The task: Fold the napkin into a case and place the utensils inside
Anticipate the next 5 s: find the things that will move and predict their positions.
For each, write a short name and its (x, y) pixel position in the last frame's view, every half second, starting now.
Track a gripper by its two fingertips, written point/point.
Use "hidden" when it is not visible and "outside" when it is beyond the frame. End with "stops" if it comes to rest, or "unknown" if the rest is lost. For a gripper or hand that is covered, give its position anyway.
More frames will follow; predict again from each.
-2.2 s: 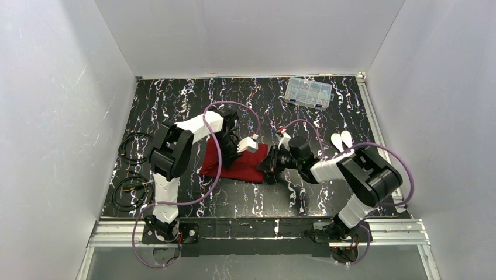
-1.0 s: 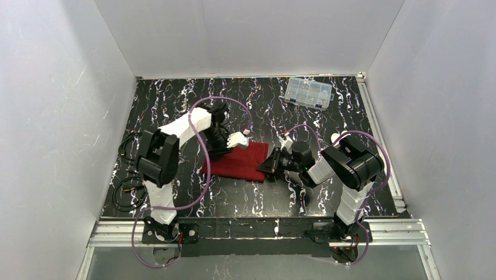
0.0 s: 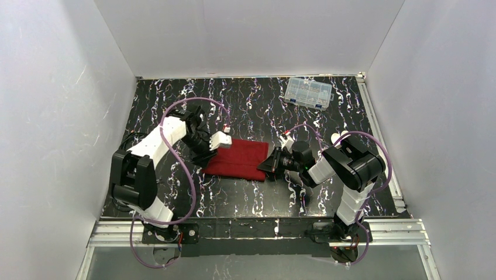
left gripper: (199, 165)/(205, 166) (202, 162)/(207, 162) (205, 159)/(210, 158) (207, 159)/(211, 157) (208, 159)/(212, 157) (208, 159)/(212, 157) (207, 151)/(213, 149) (231, 161)/(237, 161) (242, 170)/(247, 169) (244, 175)/(249, 174) (238, 172)/(243, 172)
right gripper: (257, 167)/(262, 171) (258, 167)/(262, 171) (258, 167)/(263, 171) (258, 167)/(263, 171) (257, 157)/(262, 161) (252, 174)/(258, 178) stops

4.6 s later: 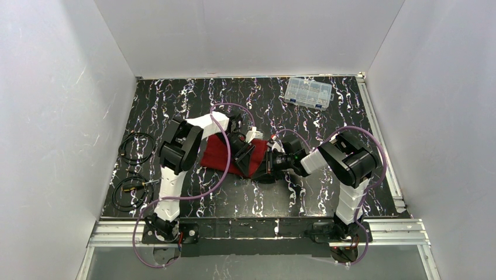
left gripper: (244, 174)/(249, 173) (236, 171)/(241, 171) (228, 169)/(232, 169) (220, 166)/(224, 166) (211, 158)/(216, 157) (203, 149)/(209, 148) (194, 140)/(201, 139) (196, 146)/(203, 144) (200, 149)/(207, 145) (202, 147)/(209, 145) (204, 144)/(211, 143)
right gripper: (252, 177)/(257, 181) (252, 175)/(257, 178) (251, 172)/(257, 175) (251, 169)/(257, 173) (251, 169)/(258, 172) (252, 168)/(258, 172) (252, 168)/(258, 172) (252, 150)/(258, 154) (253, 146)/(259, 149) (256, 151)/(262, 154) (259, 149)/(266, 152)

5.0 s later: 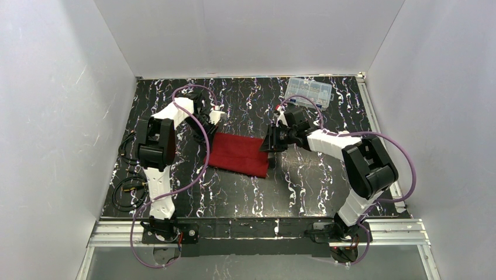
left gripper: (205, 144)/(211, 142) (205, 144)/(211, 142) (199, 146)/(206, 144) (200, 148)/(207, 146) (200, 149)/(207, 147) (202, 147)/(208, 145) (203, 146)/(209, 144) (203, 144)/(210, 142) (202, 142)/(209, 141) (204, 130)/(212, 132) (206, 150)/(214, 152)
right gripper: (260, 149)/(266, 152) (246, 141)/(252, 144) (237, 141)/(243, 144) (231, 142)/(238, 145) (226, 144)/(233, 146) (226, 143)/(233, 146) (226, 143)/(233, 145) (230, 148)/(237, 151) (242, 164)/(249, 168) (246, 169)/(253, 172) (247, 139)/(254, 144)

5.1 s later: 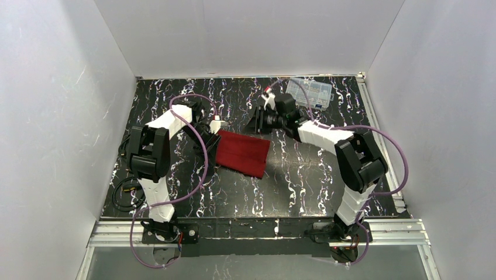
red cloth napkin: (242, 154) (241, 155) (248, 156) (246, 162) (245, 163) stops
left gripper: (207, 160)/(215, 161) (205, 159)/(212, 159) (212, 137)/(218, 137) (231, 136)/(238, 135) (225, 124)/(232, 126) (218, 145)/(225, 149) (220, 171)/(226, 173) (217, 171)/(223, 172) (213, 159)/(220, 160) (208, 153)/(215, 154) (203, 156)/(210, 156)
right gripper: (247, 128)/(254, 132) (256, 138)/(262, 141) (269, 158)/(275, 162) (258, 177)/(264, 180) (263, 158)/(269, 161) (264, 133)/(271, 137) (265, 136)/(272, 140) (275, 153)/(281, 156) (269, 150)/(276, 153) (262, 144)/(269, 148) (262, 156)/(268, 160)

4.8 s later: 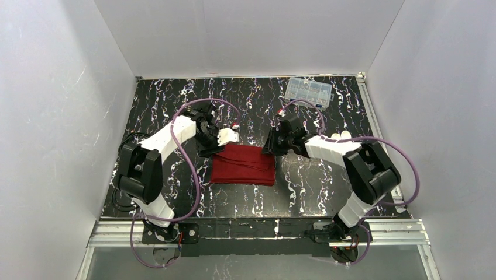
left gripper: (201, 155)/(208, 155) (207, 156)/(213, 156) (207, 155)/(213, 155) (209, 155)/(215, 155) (209, 156)/(215, 156) (209, 159)/(215, 160) (209, 160)/(215, 161) (210, 160)/(216, 161) (209, 162)/(215, 163) (209, 166)/(214, 167) (208, 167)/(214, 169)
right gripper: (263, 152)/(269, 155) (259, 165)/(265, 169) (247, 171)/(254, 175) (235, 178)/(241, 182) (234, 179)/(240, 182) (234, 179)/(240, 182) (234, 175)/(240, 178) (237, 177)/(243, 181) stops

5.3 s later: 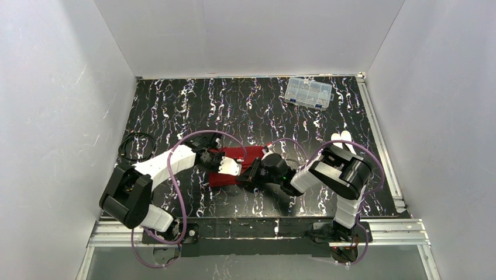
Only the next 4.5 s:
left gripper: (208, 169)/(213, 172) (208, 172)/(213, 176) (208, 172)/(213, 176) (208, 172)/(213, 176) (207, 166)/(214, 168) (214, 159)/(220, 159) (212, 162)/(217, 162) (211, 164)/(215, 164) (212, 163)/(216, 163) (218, 155)/(223, 155)
right gripper: (236, 179)/(242, 183) (239, 175)/(245, 179) (241, 149)/(248, 153) (244, 152)/(251, 155) (244, 155)/(251, 158) (244, 154)/(250, 157) (239, 148)/(246, 151) (231, 146)/(238, 149) (229, 151)/(236, 154) (229, 151)/(236, 155)

